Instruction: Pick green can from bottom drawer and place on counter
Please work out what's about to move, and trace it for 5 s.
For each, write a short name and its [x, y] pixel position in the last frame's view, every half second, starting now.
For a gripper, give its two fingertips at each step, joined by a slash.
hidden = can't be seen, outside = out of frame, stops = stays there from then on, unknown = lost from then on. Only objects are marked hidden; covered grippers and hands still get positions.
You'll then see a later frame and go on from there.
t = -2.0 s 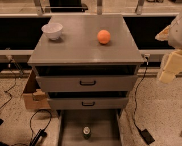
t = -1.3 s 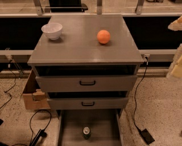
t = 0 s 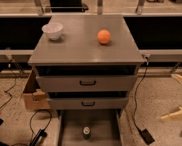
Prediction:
robot gripper with cream fingers: [172, 75]/[158, 119] [168, 75]/[150, 114] [166, 75]/[149, 113] [158, 79]/[142, 117] [138, 92]/[128, 130] [122, 103]/[116, 139] [111, 107]/[106, 140] [110, 107]/[105, 140] [105, 111]/[100, 142] [97, 117]/[94, 145] [93, 120]/[90, 145]

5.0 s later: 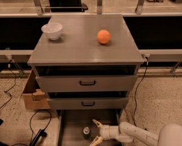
green soda can: [87, 133] [87, 133] [87, 133] [86, 134] [86, 134] [88, 133] [94, 134] [103, 115] [108, 91] [111, 73] [117, 60]
robot gripper with cream fingers: [93, 120]/[90, 145] [91, 119]/[89, 144] [90, 119]/[87, 144] [86, 126]/[83, 141] [85, 127]/[83, 139] [87, 127]/[85, 138] [93, 126]/[91, 139] [104, 106]/[100, 120] [109, 82]/[105, 95] [112, 65]/[107, 75] [118, 52]/[111, 60]

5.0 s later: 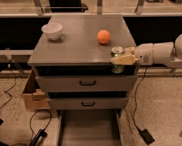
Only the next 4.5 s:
green soda can: [117, 60] [127, 51] [130, 48] [129, 48] stops
robot gripper with cream fingers: [118, 52]/[111, 60] [128, 44]/[120, 51] [131, 42]/[123, 48] [131, 43]/[122, 48] [130, 44]/[121, 48] [130, 44]/[120, 48] [130, 44]/[120, 48] [132, 42]/[120, 49] [138, 35]/[120, 47] [144, 29]/[121, 46]

